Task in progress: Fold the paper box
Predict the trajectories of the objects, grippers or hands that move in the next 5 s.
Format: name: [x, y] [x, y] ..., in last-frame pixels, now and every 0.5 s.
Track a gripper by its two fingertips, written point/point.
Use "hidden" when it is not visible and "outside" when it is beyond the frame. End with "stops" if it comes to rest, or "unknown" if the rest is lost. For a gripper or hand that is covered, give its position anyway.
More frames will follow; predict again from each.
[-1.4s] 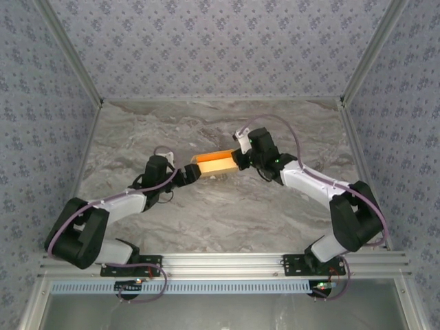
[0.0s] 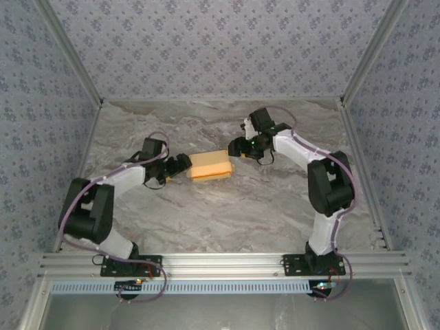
orange paper box: [210, 166] [211, 168] [212, 169] [213, 171] [214, 171] [213, 171] [210, 173] [209, 172] [210, 171] [219, 175] [224, 174]
robot's left gripper: [173, 173]/[189, 163] [174, 176]/[189, 167] [174, 176]/[190, 169] [178, 173]/[193, 164] [188, 171]/[197, 168] [192, 170]/[195, 168] [191, 167]/[191, 167] [190, 167]/[191, 167] [183, 154]/[195, 157] [206, 167]/[215, 190] [211, 171]/[214, 184]
robot's right gripper: [229, 154]/[242, 156] [232, 168]/[243, 169] [231, 158]/[242, 161] [227, 167]/[239, 167] [234, 158]/[246, 162] [229, 162]/[238, 169] [226, 162]/[235, 171] [218, 165]/[222, 172] [221, 162]/[225, 170] [228, 169]/[232, 178] [228, 168]/[232, 178]

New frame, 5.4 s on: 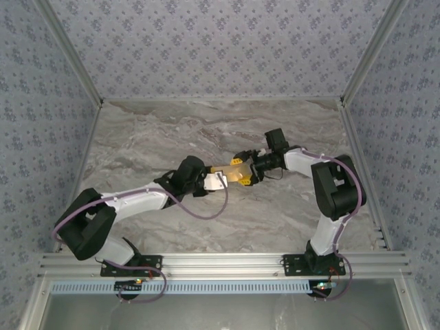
orange paper box: [228, 173] [226, 171] [224, 179] [225, 182] [226, 183] [226, 183] [226, 183] [227, 184] [228, 185] [228, 184] [227, 181]
robot's right gripper: [231, 165]/[237, 180] [257, 160]/[266, 166] [248, 178]/[256, 169] [245, 173]/[250, 166] [252, 174]/[259, 165] [251, 183]/[255, 171] [246, 180]/[248, 168] [246, 183]/[247, 171] [245, 186]/[246, 170] [244, 189]/[245, 172] [241, 187]/[242, 175]

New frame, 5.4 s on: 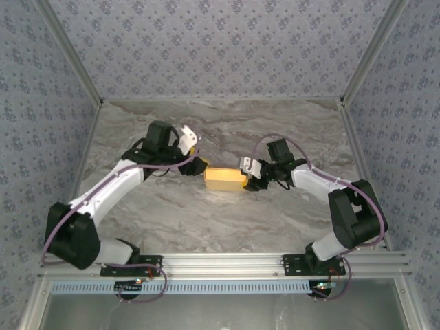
orange paper box: [225, 179] [226, 177] [227, 175] [225, 173] [224, 171] [225, 172] [228, 172] [228, 172] [227, 171] stops
robot's left gripper: [198, 150]/[208, 162] [198, 163]/[207, 170] [206, 160]/[207, 161] [205, 159]/[206, 159] [205, 156]/[207, 157] [205, 159]/[207, 159] [207, 162]/[209, 162] [205, 163]/[207, 163] stops
robot's right gripper: [241, 185]/[242, 174] [241, 183]/[243, 173] [241, 182]/[242, 172] [239, 182]/[241, 171] [238, 180]/[241, 170] [238, 181]/[241, 170] [239, 181]/[245, 165] [250, 167]/[259, 160] [245, 174]/[254, 167] [241, 165]/[244, 163] [242, 161]/[244, 160]

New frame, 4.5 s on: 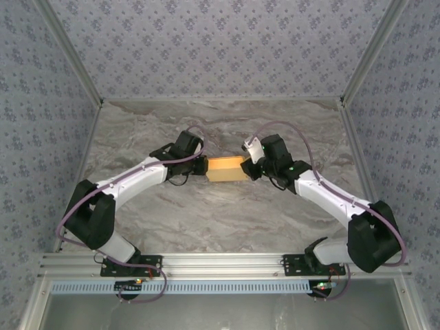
robot's right gripper: [241, 165]/[244, 163] [242, 161]/[244, 160] [240, 162]/[243, 161] [240, 163]/[243, 162] [242, 165]/[246, 164] [244, 169]/[247, 168] [242, 172]/[252, 167] [247, 175]/[257, 160] [246, 177]/[249, 157] [241, 175]/[243, 158] [241, 172]/[242, 159]

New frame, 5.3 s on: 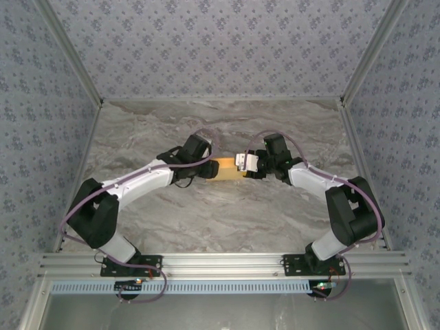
orange paper box: [225, 169] [225, 168] [225, 168] [225, 167] [225, 167] [226, 166] [226, 166] [226, 166] [226, 166] [225, 176] [223, 184]
robot's left gripper: [201, 163]/[214, 166] [186, 151]/[204, 152] [189, 157]/[203, 155] [182, 158]/[197, 156] [191, 157]/[205, 154] [193, 158]/[206, 156] [193, 157]/[206, 155] [193, 157]/[206, 155] [193, 157]/[206, 155] [190, 164]/[205, 165] [167, 150]/[191, 158]
robot's right gripper: [242, 171]/[242, 159] [242, 170]/[242, 158] [241, 170]/[242, 158] [241, 169]/[242, 157] [241, 169]/[242, 157] [243, 171]/[245, 156] [244, 167]/[245, 150] [242, 177]/[242, 162] [239, 180]/[238, 165] [246, 177]/[246, 160] [253, 158]/[271, 134]

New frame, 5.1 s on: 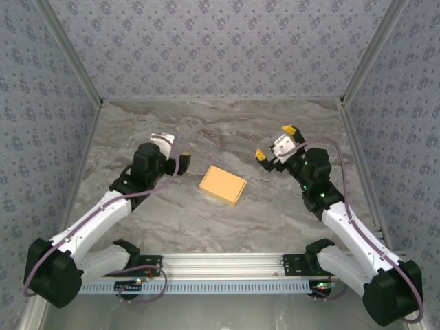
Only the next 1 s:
robot's left gripper: [158, 144]/[184, 151] [130, 162]/[155, 162] [125, 161]/[149, 159]
robot's right gripper: [259, 150]/[281, 130] [293, 159]/[318, 159] [294, 150]/[319, 149]

